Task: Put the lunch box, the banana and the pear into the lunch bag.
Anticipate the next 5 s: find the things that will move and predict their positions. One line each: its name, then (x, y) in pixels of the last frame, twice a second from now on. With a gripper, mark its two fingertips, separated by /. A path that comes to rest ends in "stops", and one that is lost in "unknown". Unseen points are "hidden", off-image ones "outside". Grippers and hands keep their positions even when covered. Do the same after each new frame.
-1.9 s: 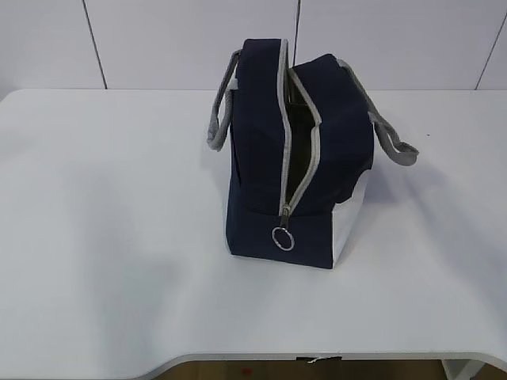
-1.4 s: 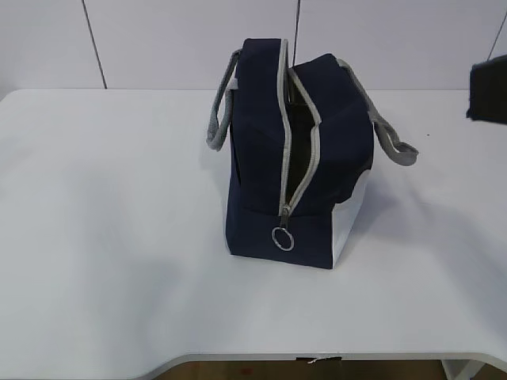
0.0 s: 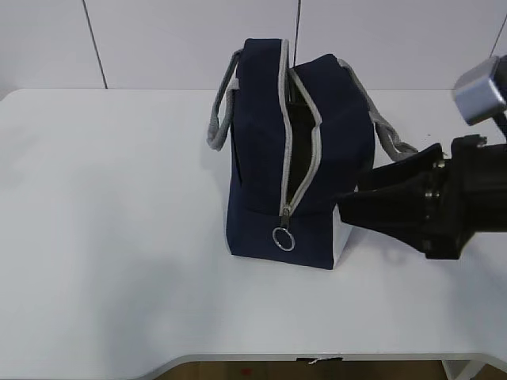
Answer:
robot's right gripper: (340, 206)/(357, 184) (319, 241)/(330, 222) (305, 257)/(314, 236) (301, 259)/(311, 238) (288, 267)/(296, 249) (288, 262)/(294, 249) (285, 258)/(290, 249) (284, 256)/(290, 247) (284, 256)/(289, 247) (285, 252)/(287, 249) (284, 250)/(284, 250)

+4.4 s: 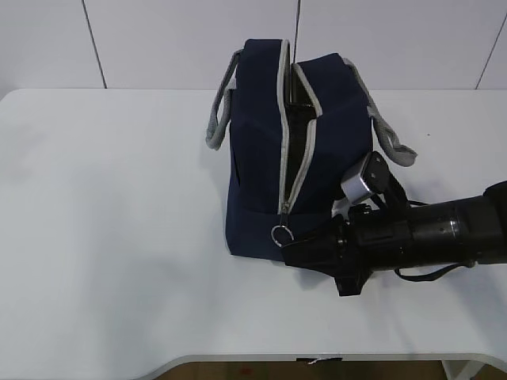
robot's left gripper: outside outside outside outside outside outside outside outside outside outside/(2, 3) (13, 32)/(53, 38)
robot's right gripper: (285, 253)/(288, 249) (284, 250)/(284, 250) (286, 237)/(286, 236) (299, 235)/(299, 235) (308, 219)/(308, 219) (311, 200)/(311, 200) (306, 171)/(306, 171) (299, 127)/(300, 127) (297, 93)/(297, 93) (300, 72)/(300, 72) (300, 71)/(300, 71)

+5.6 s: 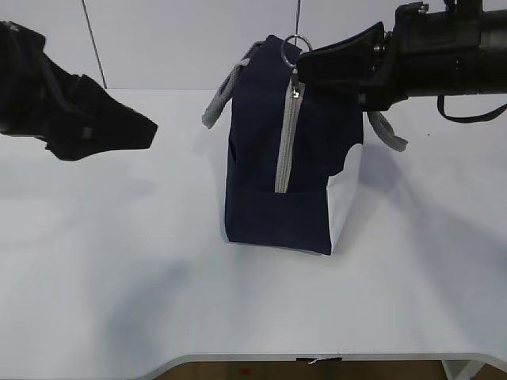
robot's left gripper: (124, 108)/(159, 125) (170, 112)/(204, 131) (171, 131)/(201, 146) (205, 141)/(231, 156) (194, 142)/(221, 154) (221, 143)/(247, 153) (224, 145)/(249, 153) (232, 139)/(257, 147) (236, 143)/(261, 150) (244, 143)/(255, 147) (249, 147)/(250, 147)
robot's right gripper: (302, 65)/(302, 65) (302, 69)/(302, 69) (302, 71)/(302, 71) (302, 74)/(302, 73) (302, 77)/(302, 76) (302, 79)/(302, 79) stops

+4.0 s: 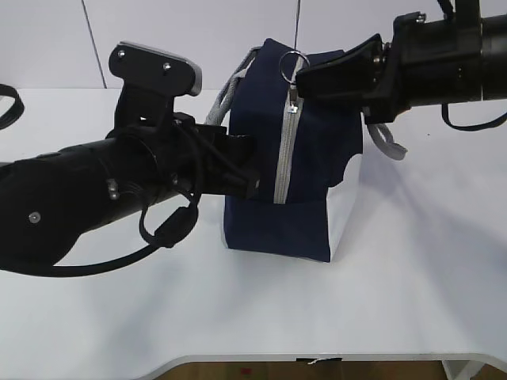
navy and white lunch bag: (292, 146) (292, 148) (291, 149) (291, 150) (292, 150) (292, 151) (291, 152) (286, 155) (282, 160) (275, 164) (267, 166)
robot's left gripper: (236, 143)/(261, 150) (244, 143)/(255, 147) (249, 147)/(250, 147) (251, 157)/(251, 157) (253, 162)/(253, 162) (253, 165)/(253, 165) (253, 170)/(253, 170) (252, 173)/(252, 173) (250, 179)/(250, 179) (246, 180)/(246, 180) (239, 170)/(239, 170)
robot's right gripper: (301, 80)/(301, 80) (300, 81)/(300, 80) (300, 81)/(301, 81) (303, 72)/(303, 72) (311, 60)/(311, 60) (314, 56)/(314, 56) (314, 45)/(314, 45) (309, 35)/(310, 35) (303, 30)/(303, 30) (298, 32)/(299, 32) (302, 43)/(303, 43)

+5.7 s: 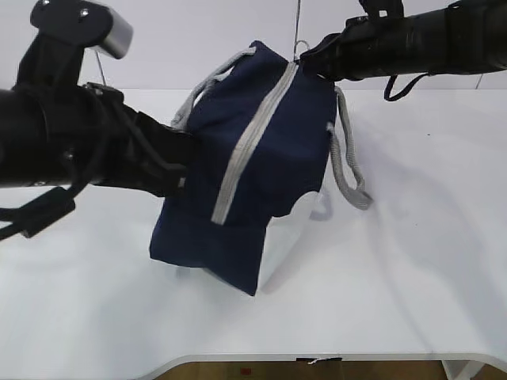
navy and white lunch bag: (253, 162) (229, 156) (226, 157) (227, 158) (226, 156) (223, 152) (225, 147) (222, 150) stops
robot's left gripper: (203, 146)/(203, 146) (161, 126)/(161, 126) (162, 133)/(162, 133) (162, 129)/(162, 129) (148, 125)/(148, 125) (155, 103)/(155, 103) (147, 96)/(147, 96) (123, 69)/(134, 73) (124, 68)/(145, 83) (191, 44)/(208, 67) (240, 95)/(255, 139)
robot's right gripper: (311, 62)/(311, 62) (314, 74)/(314, 74) (340, 97)/(340, 97) (339, 116)/(339, 116) (341, 125)/(341, 125) (344, 144)/(345, 144) (347, 135)/(347, 135) stops

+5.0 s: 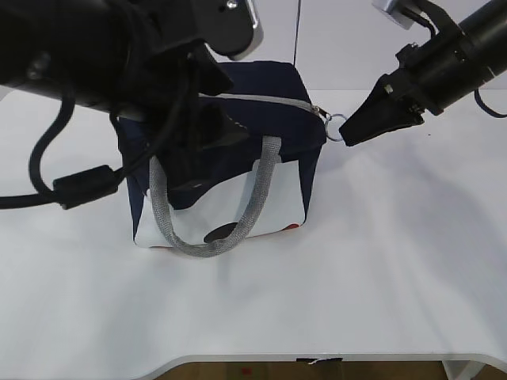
navy and white lunch bag: (219, 151) (219, 151) (219, 151) (219, 151) (219, 150) (219, 149) (221, 146) (223, 144) (222, 142) (221, 141) (218, 139)
robot's left gripper: (240, 95)/(255, 139) (275, 111)/(286, 174) (301, 132)/(301, 184) (313, 147)/(308, 191) (297, 129)/(296, 150) (294, 132)/(294, 135) (298, 116)/(298, 119) (288, 119)/(288, 121) (288, 120)/(288, 122) (285, 115)/(286, 118) (277, 106)/(277, 109)
robot's right gripper: (346, 135)/(346, 135) (342, 131)/(342, 131) (338, 126)/(339, 126) (336, 124)/(337, 124) (335, 122)/(335, 122) (333, 120)/(333, 120) (333, 119)/(333, 119) (334, 119)/(335, 119) (347, 110)/(347, 110) (361, 124)/(361, 124) (367, 139)/(367, 139)

